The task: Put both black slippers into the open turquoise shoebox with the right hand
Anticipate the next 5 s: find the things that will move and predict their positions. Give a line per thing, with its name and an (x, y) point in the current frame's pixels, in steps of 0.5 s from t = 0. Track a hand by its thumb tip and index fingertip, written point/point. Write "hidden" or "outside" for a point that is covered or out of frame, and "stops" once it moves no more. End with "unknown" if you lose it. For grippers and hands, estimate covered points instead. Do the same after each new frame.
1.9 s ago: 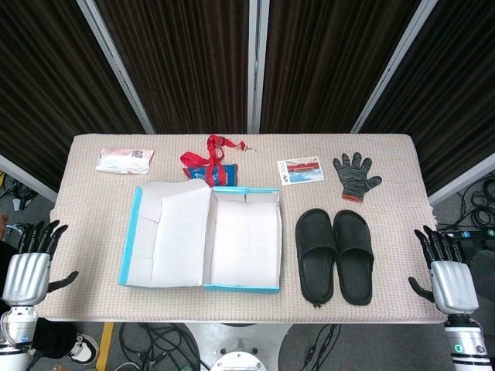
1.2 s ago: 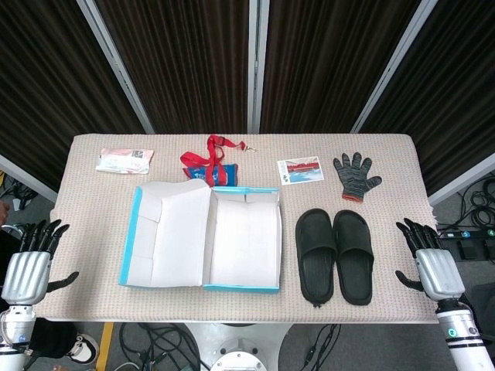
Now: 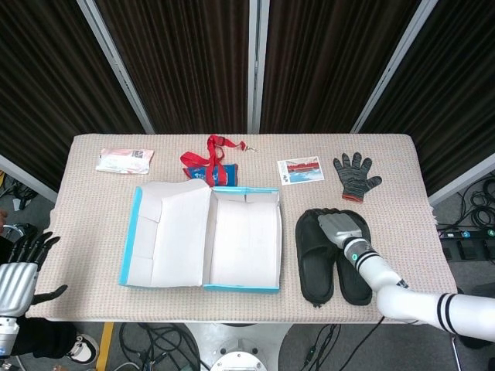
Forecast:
black slipper: (316, 257) (316, 257) (317, 256) (321, 252) (334, 238) (316, 224) (272, 221) (239, 226) (224, 231) (216, 233) (212, 235)
left robot hand: (67, 286)/(60, 237) (63, 288)/(56, 239) (64, 288)/(57, 240) (64, 289)/(58, 241) (65, 289)/(59, 241) (65, 289)/(60, 241) (61, 290)/(54, 242) (54, 291)/(46, 244) (48, 290)/(39, 244) (44, 290)/(35, 244) (42, 292)/(34, 245)
right robot hand: (323, 249)/(309, 212) (322, 247)/(308, 213) (325, 246)/(312, 213) (332, 243)/(318, 208) (345, 231)/(334, 194) (331, 222)/(322, 184) (289, 218)/(281, 182) (253, 219)/(246, 191) (237, 222)/(230, 200) (228, 223)/(222, 203) (223, 226)/(217, 206)

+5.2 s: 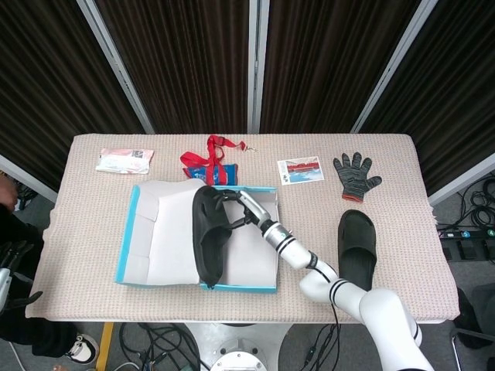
black slipper: (211, 236) (217, 238) (222, 238) (226, 237) stops
left robot hand: (42, 292)/(33, 246) (43, 292)/(35, 246) (43, 292)/(34, 246) (46, 291)/(38, 245) (48, 290)/(39, 244) (50, 290)/(43, 244) (56, 293)/(49, 245) (59, 295)/(53, 247) stops
right robot hand: (223, 228)/(216, 208) (228, 232)/(221, 213) (233, 233)/(227, 212) (237, 236)/(226, 188) (257, 228)/(248, 174) (317, 218)/(315, 163) (357, 239)/(354, 189) (366, 255)/(360, 211) (365, 252)/(357, 211) (365, 249)/(357, 215) (366, 243)/(357, 209)

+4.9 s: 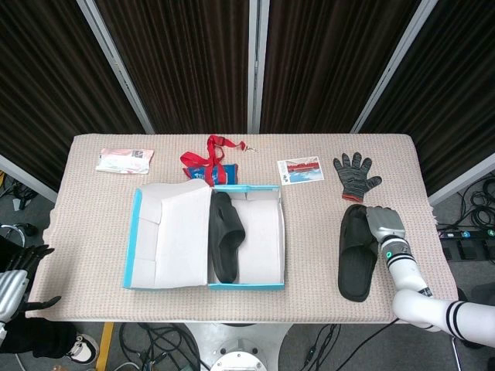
black slipper: (357, 252) (350, 234) (316, 214) (269, 221) (263, 224) (258, 230) (258, 231) (258, 233) (261, 236) stops
left robot hand: (60, 297)/(54, 249) (61, 296)/(55, 248) (60, 294)/(52, 246) (52, 294)/(43, 247) (49, 292)/(37, 245) stops
right robot hand: (367, 245)/(358, 213) (361, 233)/(353, 197) (336, 216)/(331, 175) (287, 221)/(278, 180) (281, 222)/(269, 185) (274, 227)/(262, 191) (274, 227)/(261, 192) (273, 229)/(259, 195) (274, 230)/(254, 185) (272, 232)/(259, 178) (253, 242)/(239, 185)

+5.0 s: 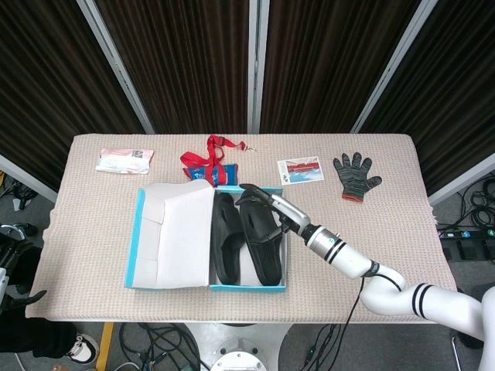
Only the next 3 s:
right robot hand: (253, 242)/(239, 185) (247, 247)/(236, 196) (244, 249)/(234, 196) (248, 255)/(236, 202) (255, 253)/(243, 200) (278, 252)/(266, 193) (307, 255)/(296, 199)

